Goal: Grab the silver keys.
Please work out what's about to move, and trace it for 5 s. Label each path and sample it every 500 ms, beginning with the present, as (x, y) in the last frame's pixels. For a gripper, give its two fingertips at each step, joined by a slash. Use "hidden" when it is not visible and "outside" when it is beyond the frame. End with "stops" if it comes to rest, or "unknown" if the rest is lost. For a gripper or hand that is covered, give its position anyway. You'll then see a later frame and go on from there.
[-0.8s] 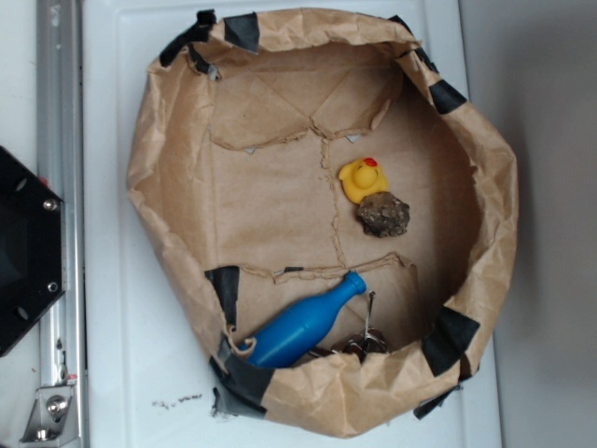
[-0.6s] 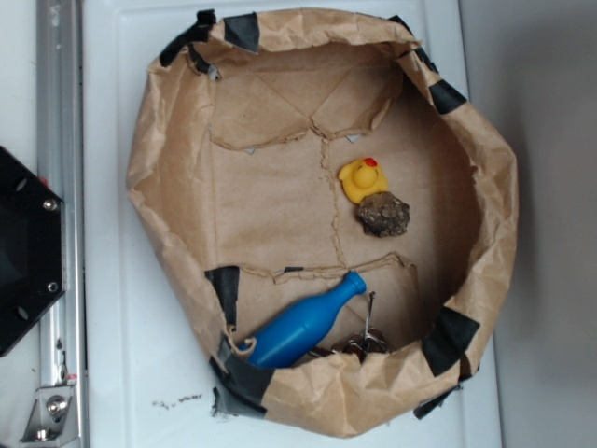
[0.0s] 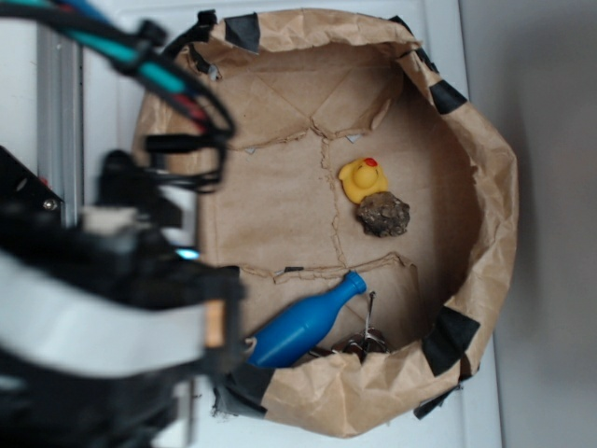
silver keys: (357, 343) (357, 343) (357, 343) (357, 343) (357, 343) (357, 343) (356, 345) (356, 347) (356, 348) (357, 350) (350, 314)
blue plastic bottle: (298, 328) (298, 328) (298, 328) (298, 328) (298, 328) (298, 328) (297, 330) (296, 333) (298, 337) (301, 342) (288, 330)
black robot gripper: (188, 256)/(185, 383) (313, 205)/(280, 320) (350, 175)/(311, 265) (370, 174)/(329, 247) (369, 189)/(330, 253) (375, 199)/(332, 258) (401, 245)/(343, 282) (427, 292)/(354, 306) (409, 311)/(355, 317) (379, 323)/(353, 325) (355, 294)/(344, 296)

